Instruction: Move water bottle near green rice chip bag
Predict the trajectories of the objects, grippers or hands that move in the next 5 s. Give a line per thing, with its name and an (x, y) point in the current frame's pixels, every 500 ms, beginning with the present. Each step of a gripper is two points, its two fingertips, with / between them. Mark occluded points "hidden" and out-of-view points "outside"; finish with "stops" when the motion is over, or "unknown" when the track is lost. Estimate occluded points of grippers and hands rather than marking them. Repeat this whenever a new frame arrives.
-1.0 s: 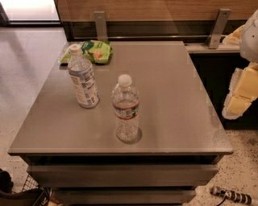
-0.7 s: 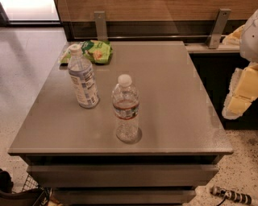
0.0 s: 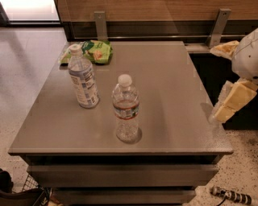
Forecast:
clear water bottle with red-edged label: (126, 109) (126, 109) (126, 109) (126, 109) (126, 109) (126, 109) (126, 109) (125, 109) (123, 111) (126, 102) (135, 76)
white robot gripper with yellow fingers: (211, 51)/(212, 120) (198, 59)/(198, 123) (182, 72)/(181, 131) (168, 76)/(165, 132) (149, 76)/(145, 133) (136, 79)/(132, 135) (126, 82)/(120, 133) (122, 90)/(116, 120) (119, 93)/(113, 117) (122, 85)/(116, 107) (131, 62)/(126, 79)

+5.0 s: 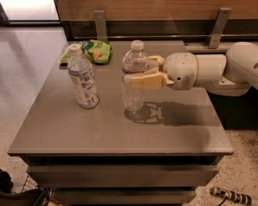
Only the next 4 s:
clear water bottle with red-edged label: (135, 76) (144, 53) (151, 31) (143, 29) (136, 33) (126, 37) (123, 38) stops
white robot gripper with yellow fingers: (131, 62)/(126, 79) (140, 41)/(135, 54) (147, 21)/(141, 31) (139, 20)/(134, 29) (132, 24)/(127, 32) (122, 29)/(118, 36) (119, 31)/(114, 38) (120, 31)/(113, 39) (120, 31)/(112, 40)

